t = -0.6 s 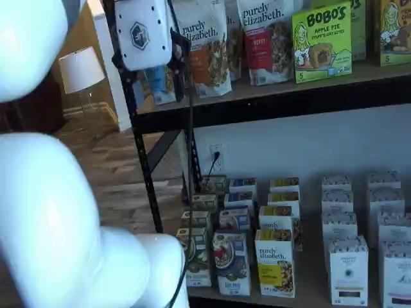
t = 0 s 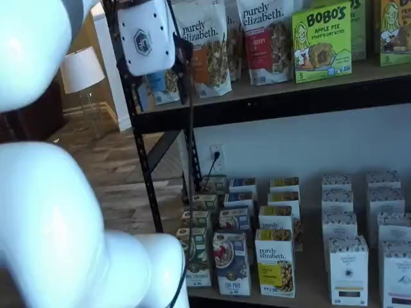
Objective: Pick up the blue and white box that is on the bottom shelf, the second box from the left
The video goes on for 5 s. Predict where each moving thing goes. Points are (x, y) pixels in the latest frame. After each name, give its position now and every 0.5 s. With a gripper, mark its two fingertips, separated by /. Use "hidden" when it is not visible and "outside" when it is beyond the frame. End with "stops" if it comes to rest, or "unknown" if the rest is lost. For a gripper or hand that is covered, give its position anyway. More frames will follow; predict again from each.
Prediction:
gripper: (146, 104)/(183, 98) (156, 116)/(191, 109) (161, 137)/(194, 134) (164, 167)/(195, 166) (170, 193)/(199, 192) (175, 208)/(204, 206) (179, 222)/(207, 220) (178, 229)/(206, 229) (182, 241)/(209, 240) (188, 253)/(216, 253) (194, 264)/(221, 264)

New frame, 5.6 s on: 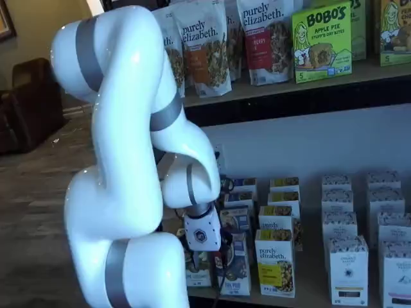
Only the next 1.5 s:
gripper: (199, 262)/(225, 263) (202, 258)/(227, 258) (205, 250)/(229, 249) (214, 245)/(237, 244)

